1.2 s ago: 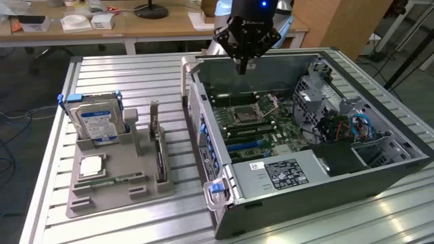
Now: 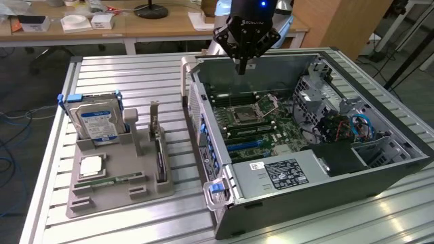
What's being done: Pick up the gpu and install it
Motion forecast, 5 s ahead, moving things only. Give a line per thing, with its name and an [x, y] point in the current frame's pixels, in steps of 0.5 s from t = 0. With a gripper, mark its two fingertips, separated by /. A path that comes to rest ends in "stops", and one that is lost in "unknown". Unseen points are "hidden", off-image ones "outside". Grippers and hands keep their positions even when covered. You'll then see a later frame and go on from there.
gripper: [239, 73]/[239, 73] [237, 73]/[236, 73] [233, 74]/[233, 74] [230, 74]/[230, 74] [228, 75]/[227, 75] [225, 75]/[225, 75] [222, 75]/[222, 75] [220, 75]/[219, 76] [217, 76]/[217, 76] [215, 76]/[215, 76] [212, 77]/[212, 77]

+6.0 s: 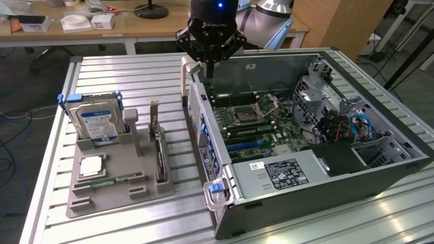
gripper: [208, 77]/[207, 77] [205, 77]/[205, 77] [203, 78]/[203, 78] [201, 78]/[201, 78] [198, 78]/[198, 78] [196, 79]/[196, 79] [193, 79]/[193, 79] [190, 80]/[190, 80] [187, 80]/[187, 80] [184, 80]/[184, 80] [182, 81]/[182, 81]

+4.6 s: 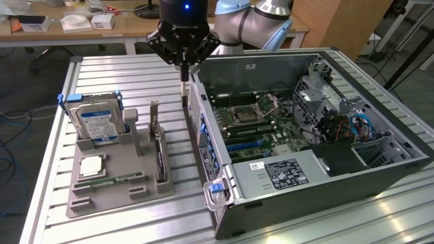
gripper: [184, 80]/[184, 80] [182, 81]/[181, 81] [179, 81]/[179, 81] [177, 81]/[176, 81] [174, 82]/[174, 82] [172, 82]/[172, 82] [170, 82]/[169, 82] stops

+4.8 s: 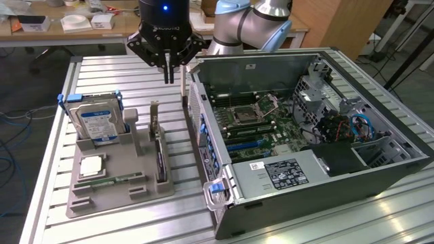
gripper: [169, 82]/[168, 82] [174, 82]/[163, 83] [178, 82]/[159, 83] [178, 82]/[159, 83] [178, 82]/[159, 83] [178, 82]/[159, 83] [178, 84]/[159, 84] [178, 86]/[159, 87] stops

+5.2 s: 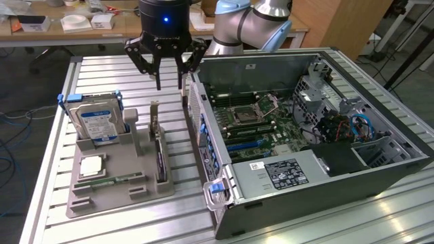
gripper: [178, 88]/[159, 89] [177, 89]/[158, 90] [174, 92]/[155, 93] [172, 96]/[154, 97] [172, 100]/[154, 101] [172, 103]/[154, 104] [171, 107]/[153, 108] [171, 111]/[153, 112] [170, 115]/[152, 116] [170, 119]/[152, 120] [170, 123]/[152, 124]

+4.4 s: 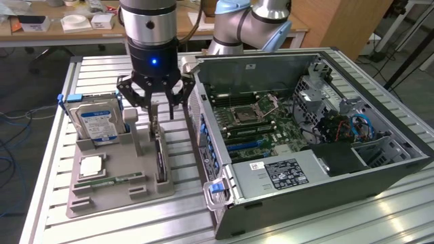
gripper: [170, 118]/[152, 119] [170, 122]/[152, 123] [169, 126]/[151, 127] [169, 130]/[151, 131] [169, 133]/[151, 135] [169, 137]/[151, 139] [169, 141]/[151, 143] [169, 144]/[152, 146] [170, 148]/[152, 150] [169, 151]/[152, 153] [168, 153]/[150, 155]

